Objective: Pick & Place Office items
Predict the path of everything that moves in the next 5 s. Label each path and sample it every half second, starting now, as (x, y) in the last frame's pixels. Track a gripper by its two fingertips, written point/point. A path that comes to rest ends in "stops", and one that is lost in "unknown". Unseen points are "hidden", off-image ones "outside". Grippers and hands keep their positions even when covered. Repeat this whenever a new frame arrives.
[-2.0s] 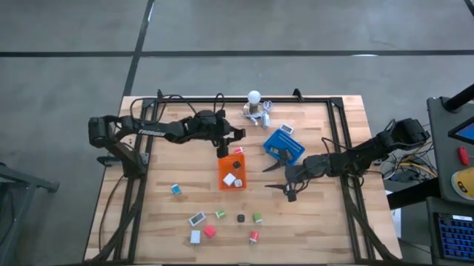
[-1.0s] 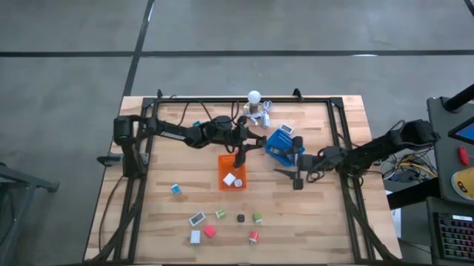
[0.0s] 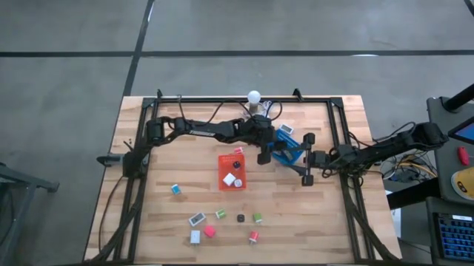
black digital timer: (281, 146) (279, 144) (277, 143) (274, 144) stops
robot's left gripper: (280, 142)/(280, 148) (275, 141)/(276, 147) (273, 142)/(274, 148) (271, 142)/(271, 148) (270, 143)/(271, 149) (272, 143)/(272, 154) (276, 141)/(275, 153) (263, 138)/(262, 152) (231, 144)/(232, 159) (220, 147)/(224, 161) (217, 148)/(220, 162)
robot's right gripper: (284, 164)/(285, 150) (284, 164)/(285, 150) (284, 164)/(285, 150) (285, 163)/(285, 149) (285, 163)/(286, 149) (285, 163)/(286, 149) (284, 162)/(285, 149) (283, 169)/(283, 156) (274, 184)/(271, 170) (260, 210)/(256, 197) (251, 227)/(247, 212)

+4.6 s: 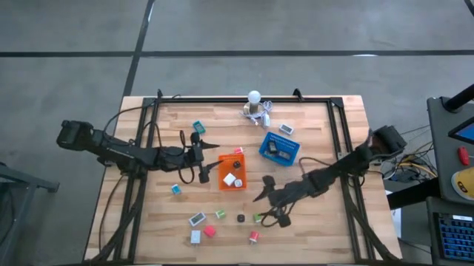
black and white charger: (241, 218) (241, 218) (241, 218) (241, 218) (241, 218) (241, 218) (241, 218) (239, 218) (231, 218) (225, 196) (229, 177)
robot's left gripper: (220, 146)/(223, 161) (217, 148)/(220, 162) (215, 149)/(218, 164) (210, 148)/(213, 162) stops
robot's right gripper: (258, 215)/(253, 202) (250, 229)/(246, 213) (245, 231)/(241, 215) (242, 228)/(239, 213) (242, 227)/(239, 212) (241, 227)/(237, 213) (240, 223)/(239, 217) (241, 223)/(239, 217) (229, 223)/(227, 216) (223, 200)/(222, 193) (225, 180)/(225, 173)

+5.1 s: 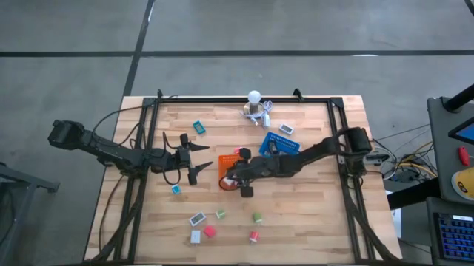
black and white charger: (230, 174) (234, 173) hidden hidden hidden (239, 174) stops
robot's left gripper: (210, 148)/(213, 162) (210, 148)/(213, 162) (210, 148)/(213, 162) (210, 148)/(213, 162) (208, 148)/(212, 162) (201, 145)/(207, 157) (201, 144)/(207, 156) (199, 133)/(199, 146) (195, 130)/(193, 143) (199, 122)/(195, 133) (200, 123)/(194, 133)
robot's right gripper: (227, 178)/(227, 172) (233, 177)/(233, 170) (236, 177)/(236, 171) (235, 181)/(234, 167) (224, 184)/(223, 167) (233, 198)/(229, 179) (254, 201)/(251, 182) (262, 204)/(257, 186) (267, 207)/(261, 190) stops

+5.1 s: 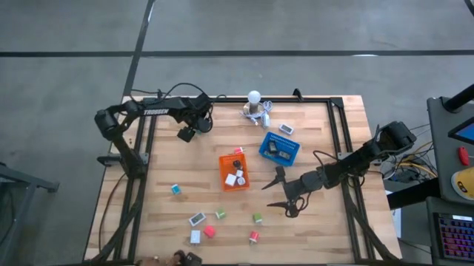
teal digital timer: (199, 127) (199, 127) (199, 128) (204, 129) (211, 130) (218, 131) (222, 120) (227, 126) (232, 133) (241, 139) (262, 145)
robot's left gripper: (201, 121)/(195, 131) (202, 120)/(196, 130) (202, 124)/(195, 134) (200, 128)/(196, 134) (200, 130)/(198, 135) (217, 129)/(217, 134) (222, 120)/(223, 125) (225, 123)/(226, 129) (229, 133)/(230, 139) (243, 138)/(244, 144) (267, 141)/(267, 147)
robot's right gripper: (266, 205)/(262, 190) (267, 205)/(262, 190) (267, 205)/(262, 190) (267, 206)/(262, 190) (266, 205)/(262, 191) (266, 204)/(262, 191) (266, 204)/(262, 191) (263, 198)/(260, 184) (263, 181)/(261, 168) (278, 167)/(276, 154) (280, 164)/(280, 151)

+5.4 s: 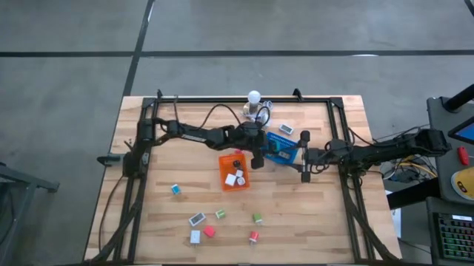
robot's left gripper: (273, 145)/(273, 151) (271, 145)/(271, 151) (269, 144)/(269, 150) (268, 145)/(269, 151) (269, 142)/(270, 153) (267, 146)/(267, 158) (242, 140)/(245, 152) (233, 133)/(237, 143) (236, 140)/(239, 150) stops
robot's right gripper: (281, 162)/(281, 149) (283, 162)/(283, 149) (283, 161)/(283, 148) (283, 161)/(283, 148) (283, 160)/(283, 147) (283, 165)/(282, 153) (278, 173)/(277, 160) (271, 175)/(270, 162) stops

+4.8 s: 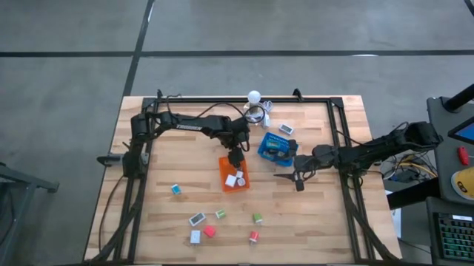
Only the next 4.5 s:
robot's left gripper: (236, 144)/(239, 153) (236, 143)/(237, 148) (235, 141)/(236, 146) (229, 135)/(230, 139) (229, 136)/(230, 140) (239, 131)/(240, 136) (240, 129)/(242, 134) (237, 135)/(239, 140) stops

